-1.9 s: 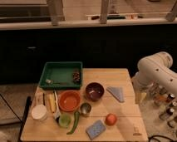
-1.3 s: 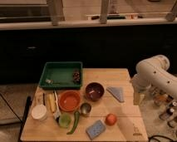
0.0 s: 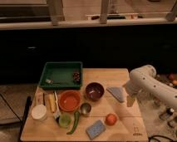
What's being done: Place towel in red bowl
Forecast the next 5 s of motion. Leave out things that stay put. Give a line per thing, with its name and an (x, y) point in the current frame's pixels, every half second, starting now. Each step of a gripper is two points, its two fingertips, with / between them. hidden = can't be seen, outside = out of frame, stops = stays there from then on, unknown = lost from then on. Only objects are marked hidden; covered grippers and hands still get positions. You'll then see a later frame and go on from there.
robot's right gripper: (129, 106)/(124, 88) (128, 105)/(122, 88) (126, 105)/(120, 88) (126, 105)/(120, 88) (125, 104)/(120, 88) (125, 104)/(120, 89) (126, 104)/(120, 89) (125, 103)/(120, 91) (124, 100)/(121, 93) (123, 97)/(123, 96) (124, 96)/(123, 95)

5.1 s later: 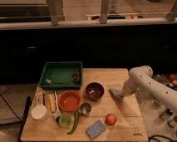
blue-gray folded towel: (117, 94) (116, 93) (114, 93) (113, 93) (111, 92) (108, 92) (105, 93) (98, 93) (94, 94) (91, 95) (87, 96)
robot's right gripper: (124, 96)/(123, 95) (124, 95)/(123, 94) (123, 94)/(122, 93) (121, 93)/(120, 92) (119, 93)/(118, 92) (116, 93)/(116, 92) (112, 93)/(111, 92) (106, 93)/(106, 92) (101, 93)/(100, 92) (96, 93)/(95, 92) (93, 94)/(92, 93)

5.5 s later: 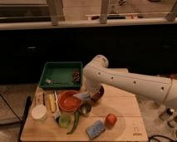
blue-gray folded towel: (83, 96) (79, 98) (77, 98) (75, 99) (74, 99) (72, 100) (70, 100) stops
robot's right gripper: (90, 95)/(89, 94) (87, 96)/(86, 95) (84, 96)/(83, 95) (83, 97)/(82, 96) (81, 97)/(80, 96) (79, 98)/(78, 97) (76, 98)/(75, 97) (74, 98)/(73, 97) stops

